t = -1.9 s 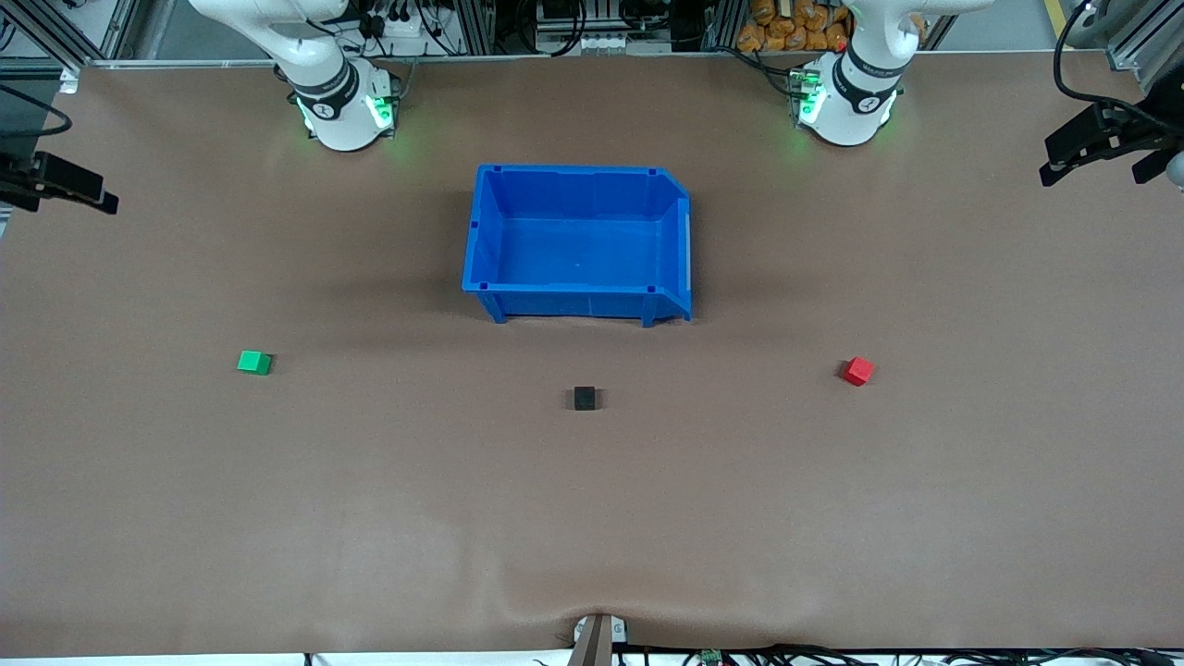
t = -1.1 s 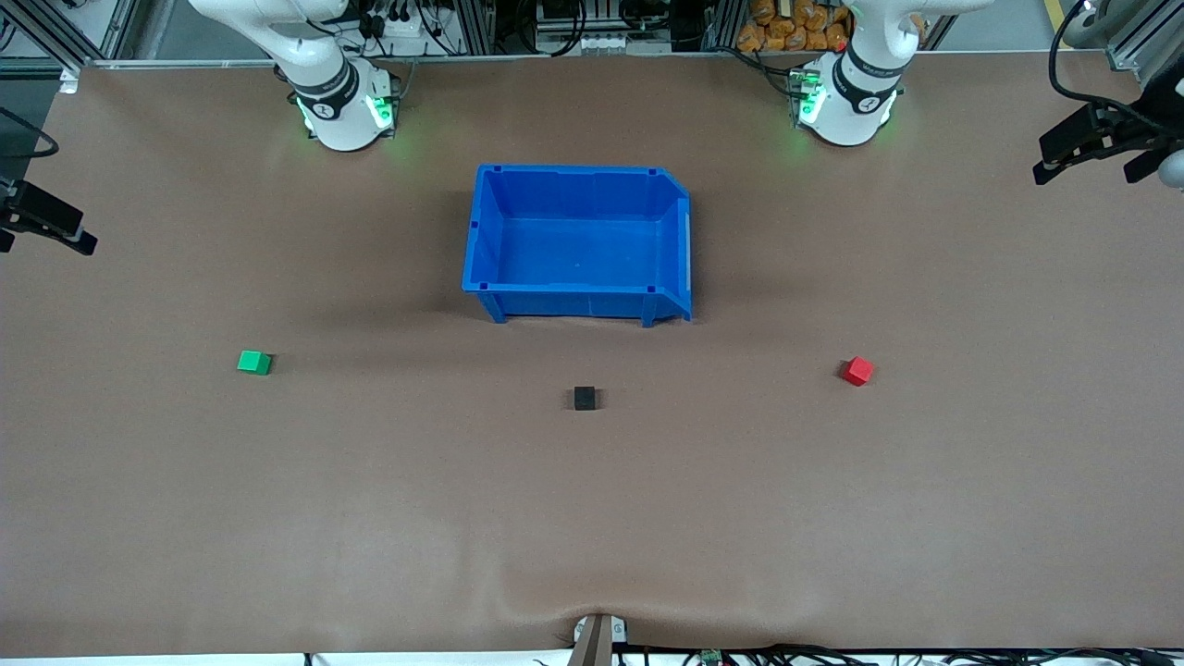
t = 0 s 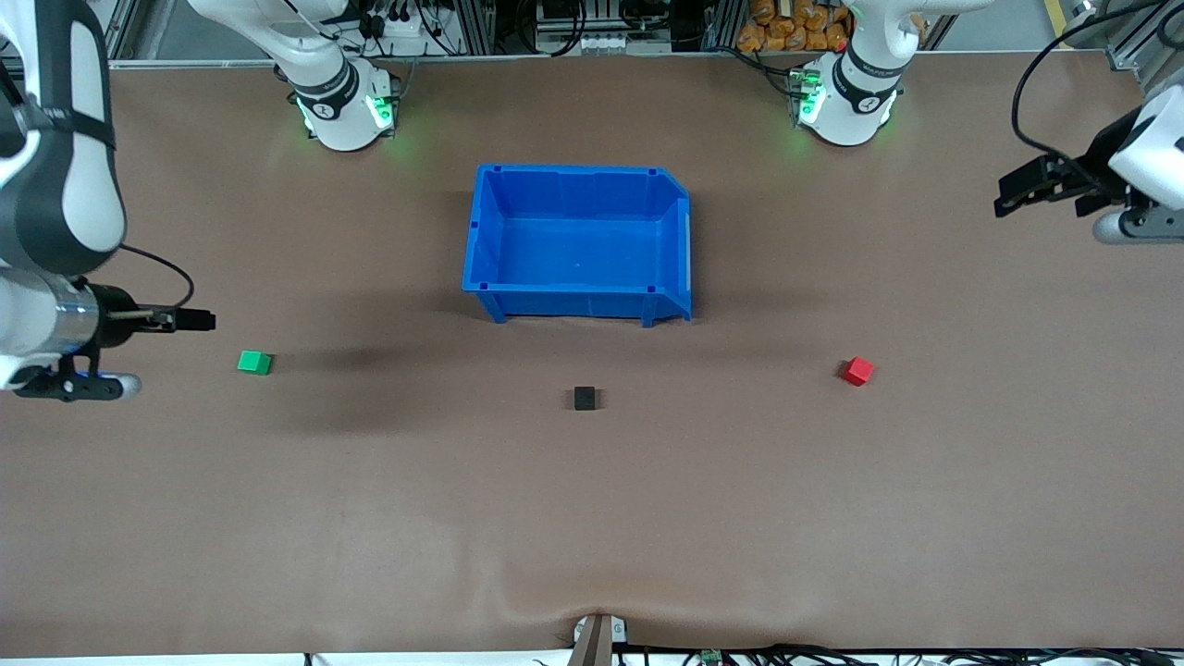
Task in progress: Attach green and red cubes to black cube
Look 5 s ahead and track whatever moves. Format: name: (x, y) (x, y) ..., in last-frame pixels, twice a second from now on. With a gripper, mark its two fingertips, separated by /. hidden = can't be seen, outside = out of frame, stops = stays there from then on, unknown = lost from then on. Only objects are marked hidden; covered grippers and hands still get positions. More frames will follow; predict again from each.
green cube: (255, 363) (255, 363) (255, 363) (255, 363) (255, 363) (253, 364) (277, 373) (319, 388) (342, 396) hidden hidden
robot's left gripper: (1004, 215)/(1080, 213) (963, 284)/(1031, 282) (936, 337)/(996, 333) (911, 353)/(958, 331) (899, 371)/(933, 337) (889, 379)/(911, 339) (885, 383)/(901, 340) (876, 382)/(892, 343) (872, 379)/(885, 348) (868, 379)/(880, 350) (863, 379)/(871, 355)
robot's right gripper: (149, 319)/(210, 321) (196, 349)/(248, 349) (219, 354)/(267, 352) (227, 353)/(274, 351) (225, 360)/(272, 359) (237, 362)/(265, 361) (241, 368)/(261, 364) (271, 397)/(290, 385) (372, 405)/(383, 386) (465, 404)/(469, 383) (514, 414)/(517, 394)

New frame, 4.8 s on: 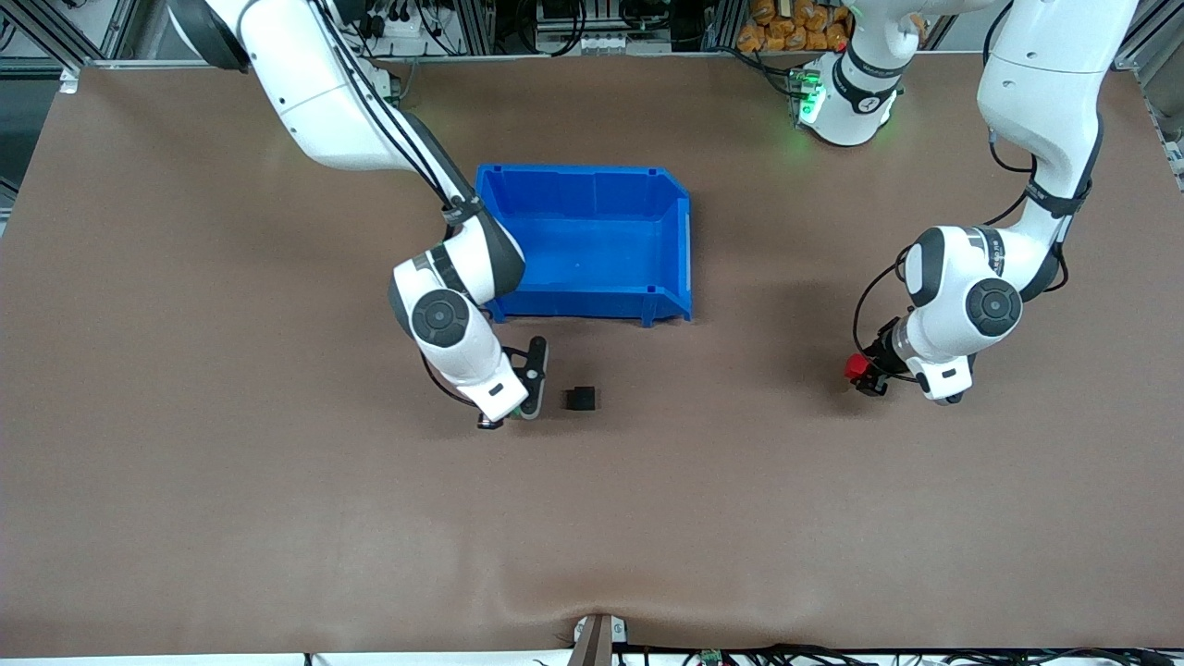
red cube: (857, 368) (850, 373) (844, 378) (820, 384) (774, 390) (706, 391) (667, 399) (642, 401) (628, 401) (617, 398) (609, 398)
robot's left gripper: (862, 381)/(873, 352) (863, 376)/(870, 359) (858, 385)/(865, 367) (829, 398)/(833, 379) (782, 401)/(784, 381) (715, 402)/(715, 381) (675, 411)/(674, 390) (647, 411)/(645, 390) (634, 407)/(634, 387) (624, 410)/(624, 390) (615, 406)/(616, 386)
robot's right gripper: (503, 414)/(506, 394) (530, 406)/(532, 386) (545, 410)/(547, 391) (549, 412)/(551, 393) (557, 407)/(558, 387) (557, 414)/(561, 376) (543, 418)/(553, 371) (456, 425)/(486, 377) (274, 415)/(323, 372) (181, 367)/(241, 333) (130, 299)/(199, 292)

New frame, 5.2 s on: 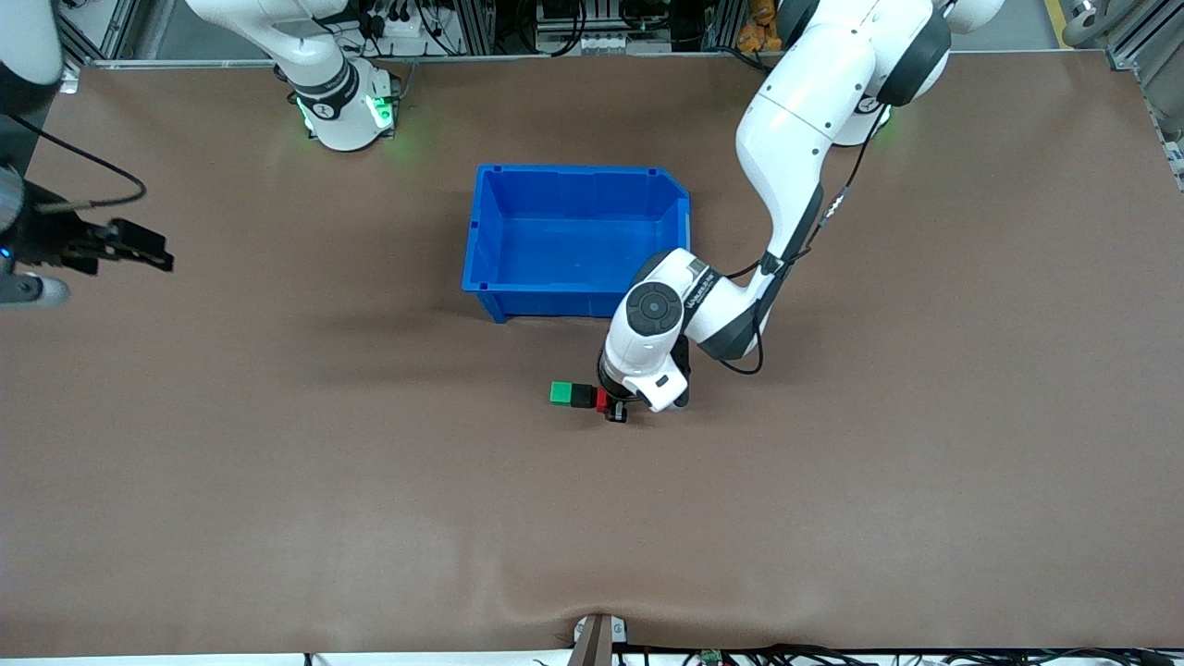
robot's left gripper: (613, 407)/(614, 387) (607, 402)/(607, 382) (610, 397)/(609, 377) (611, 397)/(611, 373) (627, 419)/(627, 369) (706, 414)/(725, 359) (824, 351)/(858, 295) (934, 286)/(989, 243) (1018, 249)/(1088, 222) (1055, 236)/(1135, 219) (1051, 245)/(1130, 229)
robot's right gripper: (103, 271)/(172, 267) (78, 237)/(147, 236) (62, 222)/(135, 220) (63, 220)/(134, 223) (44, 213)/(117, 216) (50, 212)/(122, 215) (58, 214)/(130, 216) (47, 217)/(119, 221) (29, 216)/(102, 220) stops

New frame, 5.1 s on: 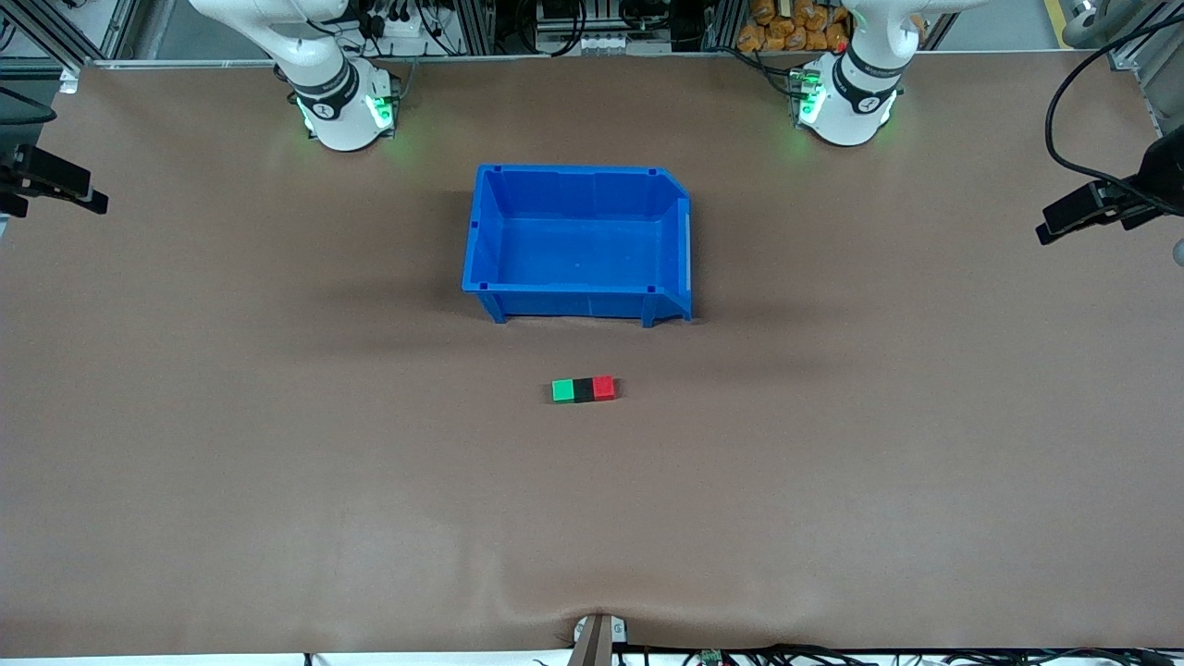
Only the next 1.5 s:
robot's left gripper: (1049, 242)/(1127, 226) (1012, 215)/(1090, 204) (1016, 211)/(1096, 200) (1023, 203)/(1103, 191)

